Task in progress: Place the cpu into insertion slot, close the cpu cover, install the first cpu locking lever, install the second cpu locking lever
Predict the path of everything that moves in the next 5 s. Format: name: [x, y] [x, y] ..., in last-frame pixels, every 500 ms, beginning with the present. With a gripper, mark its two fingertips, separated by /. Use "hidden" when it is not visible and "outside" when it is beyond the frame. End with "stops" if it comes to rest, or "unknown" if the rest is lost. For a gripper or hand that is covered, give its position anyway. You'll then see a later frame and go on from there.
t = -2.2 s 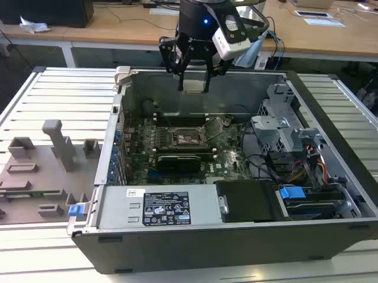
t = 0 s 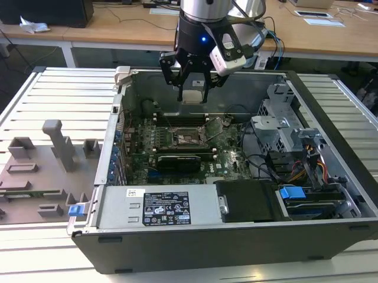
silver CPU chip: [193, 97] [192, 98] [192, 99] [192, 100] [192, 102] [192, 103] [191, 105] [191, 106] [192, 107] stops
gripper: [202, 101]/[182, 101] [202, 103]/[182, 102] [202, 104]/[182, 103] [202, 105]/[181, 104] [201, 106]/[181, 106] [201, 107]/[181, 106] [201, 109]/[181, 108] [201, 111]/[181, 110] [201, 111]/[182, 111] stops

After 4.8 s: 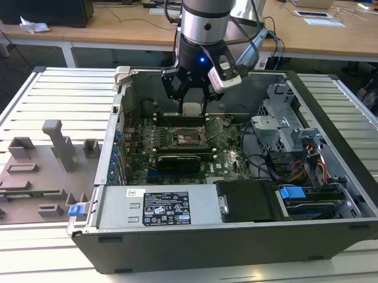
gripper: [201, 114]/[182, 113] [201, 115]/[182, 114] [201, 116]/[182, 116] [201, 118]/[182, 117] [201, 119]/[182, 118] stops

